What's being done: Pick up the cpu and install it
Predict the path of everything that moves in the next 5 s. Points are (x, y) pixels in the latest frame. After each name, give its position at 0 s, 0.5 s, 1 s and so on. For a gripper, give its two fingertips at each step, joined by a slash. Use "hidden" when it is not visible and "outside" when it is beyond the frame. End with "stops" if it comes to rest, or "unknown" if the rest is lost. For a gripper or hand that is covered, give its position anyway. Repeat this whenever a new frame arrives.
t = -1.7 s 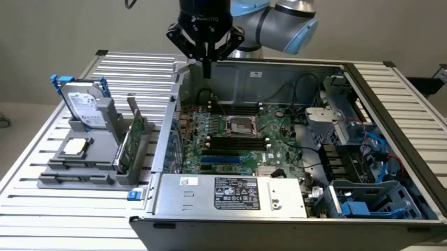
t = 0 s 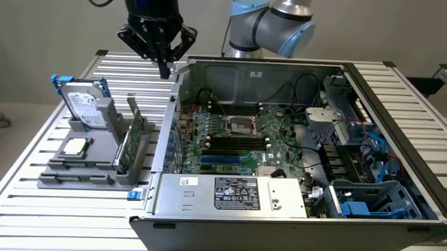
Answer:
gripper: (168, 77)/(168, 77) (156, 77)/(156, 77) (144, 78)/(144, 78) (132, 78)/(132, 78) (121, 79)/(121, 79) (109, 79)/(109, 79) (98, 80)/(97, 80) (86, 81)/(86, 81) (75, 82)/(75, 82) (64, 82)/(63, 82) (52, 83)/(52, 83)

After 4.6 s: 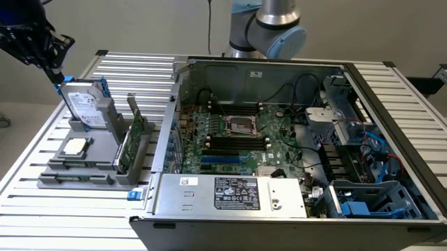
gripper: (61, 82)/(61, 82) (50, 83)/(49, 83) (49, 84)/(48, 84) (49, 85)/(49, 85) (49, 85)/(49, 85) (49, 85)/(49, 85) (49, 85)/(49, 85) (51, 86)/(47, 85) (58, 86)/(40, 85) (61, 85)/(35, 84) (61, 85)/(35, 84)

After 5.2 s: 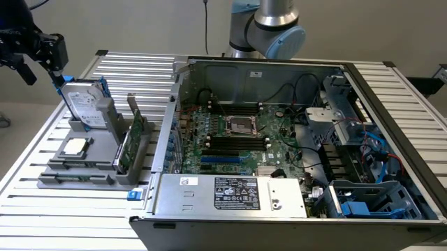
gripper: (61, 85)/(35, 84) (63, 85)/(33, 83) (64, 88)/(35, 86) (66, 92)/(37, 91) (65, 99)/(36, 97) (64, 105)/(35, 104) (65, 110)/(36, 109) (67, 114)/(37, 114) (68, 117)/(39, 117) (70, 120)/(41, 120) (72, 123)/(44, 123)

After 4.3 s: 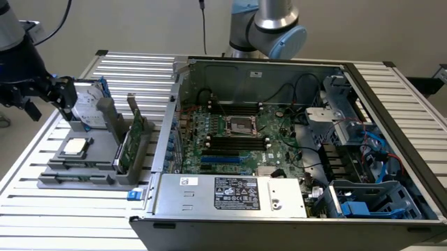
gripper: (69, 119)/(40, 119) (71, 122)/(43, 122) (73, 125)/(45, 125) (75, 128)/(47, 128) (76, 131)/(49, 130) (78, 133)/(51, 133) (80, 136)/(54, 135) (83, 138)/(54, 137) (84, 141)/(56, 139) (86, 143)/(58, 141) (88, 145)/(60, 143)

